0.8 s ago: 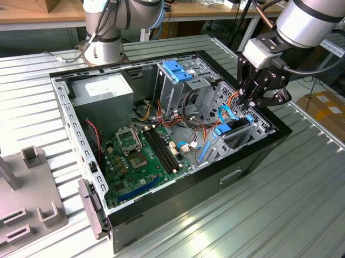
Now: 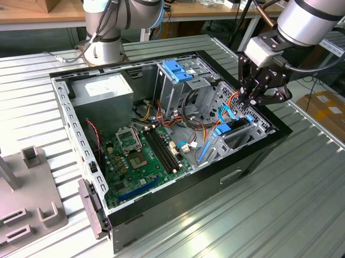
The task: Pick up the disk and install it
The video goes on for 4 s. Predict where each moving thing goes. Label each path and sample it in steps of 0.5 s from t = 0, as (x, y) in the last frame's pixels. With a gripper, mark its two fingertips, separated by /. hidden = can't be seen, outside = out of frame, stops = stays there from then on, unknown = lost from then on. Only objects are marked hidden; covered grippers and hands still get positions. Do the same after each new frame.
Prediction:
gripper: (242, 100)/(246, 105) (243, 99)/(246, 103) (243, 97)/(247, 101) (244, 95)/(248, 99) (245, 94)/(249, 98) (245, 94)/(249, 98) (246, 94)/(250, 98) (247, 93)/(251, 97) (249, 92)/(253, 96)

